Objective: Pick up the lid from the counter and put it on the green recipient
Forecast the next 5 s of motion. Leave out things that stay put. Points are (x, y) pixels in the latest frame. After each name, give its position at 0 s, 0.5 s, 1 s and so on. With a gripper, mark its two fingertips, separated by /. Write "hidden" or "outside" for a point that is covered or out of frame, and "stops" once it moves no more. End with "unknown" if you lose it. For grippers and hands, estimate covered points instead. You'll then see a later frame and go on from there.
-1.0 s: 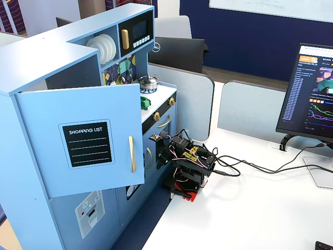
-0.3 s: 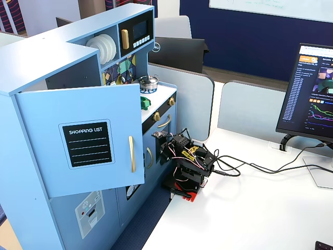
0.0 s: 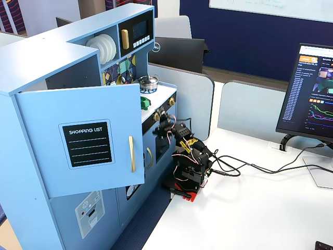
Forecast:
green lid: (137, 101) (137, 101) (137, 101) (137, 101) (135, 98) (134, 95) (132, 92) (129, 84) (117, 86) hidden hidden
black robot gripper: (152, 133)/(154, 132) (145, 112)/(146, 111) (140, 110)/(143, 108) (138, 108)/(146, 103) (138, 104)/(144, 100) (138, 100)/(143, 97) (137, 96)/(142, 93) (135, 88)/(139, 85) (126, 91)/(130, 88) (123, 101)/(127, 98) (122, 107)/(126, 105)

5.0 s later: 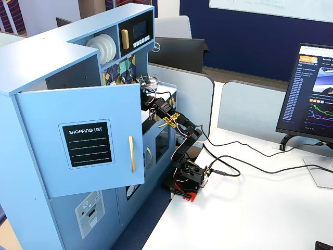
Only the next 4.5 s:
black robot gripper: (122, 107)/(126, 105) (122, 108)/(126, 105) (123, 107)/(128, 103) (124, 106)/(130, 102) (126, 107)/(133, 103) (134, 120)/(138, 111) (146, 147)/(148, 145) (150, 154)/(151, 153) (154, 162)/(155, 160) (157, 169)/(159, 168)

